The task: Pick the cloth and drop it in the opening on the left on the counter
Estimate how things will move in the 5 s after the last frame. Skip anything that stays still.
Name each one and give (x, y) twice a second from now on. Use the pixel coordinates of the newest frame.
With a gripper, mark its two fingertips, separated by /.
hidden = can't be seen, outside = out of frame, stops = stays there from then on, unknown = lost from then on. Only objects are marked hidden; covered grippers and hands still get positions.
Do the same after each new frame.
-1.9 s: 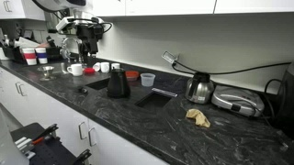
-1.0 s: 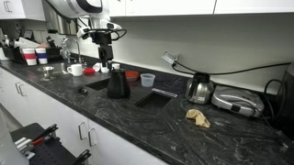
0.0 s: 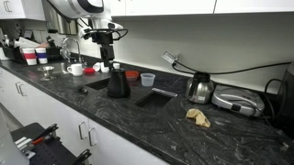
gripper: (112, 68)/(107, 67) (130, 72)/(129, 70) (135, 71)/(134, 69) (138, 75)/(139, 72) (160, 94)/(166, 88) (167, 96)/(175, 90) (168, 97)/(176, 91) (177, 100)/(187, 95) (188, 108)/(201, 103) (188, 112)/(202, 110) (188, 113)/(202, 111)

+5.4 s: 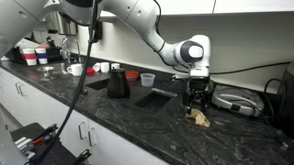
crumpled tan cloth: (198, 118) (196, 118) (194, 118) (190, 118) (178, 113) (150, 101) (131, 92) (123, 90) (112, 83) (101, 77) (95, 72)
gripper: (190, 114)/(202, 112) (193, 116)/(199, 115) (196, 116)/(196, 116) (195, 116)/(195, 116) (183, 111)/(183, 111) (152, 97)/(152, 97) (130, 89)/(130, 89) (129, 89)/(129, 89) (114, 79)/(114, 79) (97, 73)/(97, 73) (98, 73)/(98, 73)

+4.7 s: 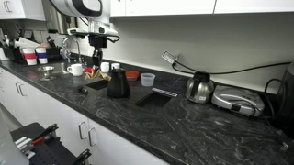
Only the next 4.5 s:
crumpled tan cloth: (97, 75) (93, 71) (90, 67) (90, 68) (90, 67) (87, 65) (95, 72) (99, 80) hidden hidden
gripper: (98, 73)/(98, 73) (97, 73)/(97, 73) (88, 65)/(88, 65) (89, 66)/(89, 66) (89, 65)/(89, 65) (84, 63)/(84, 63) (98, 71)/(98, 71) (99, 78)/(98, 78) (104, 79)/(100, 78) (103, 75)/(96, 73)

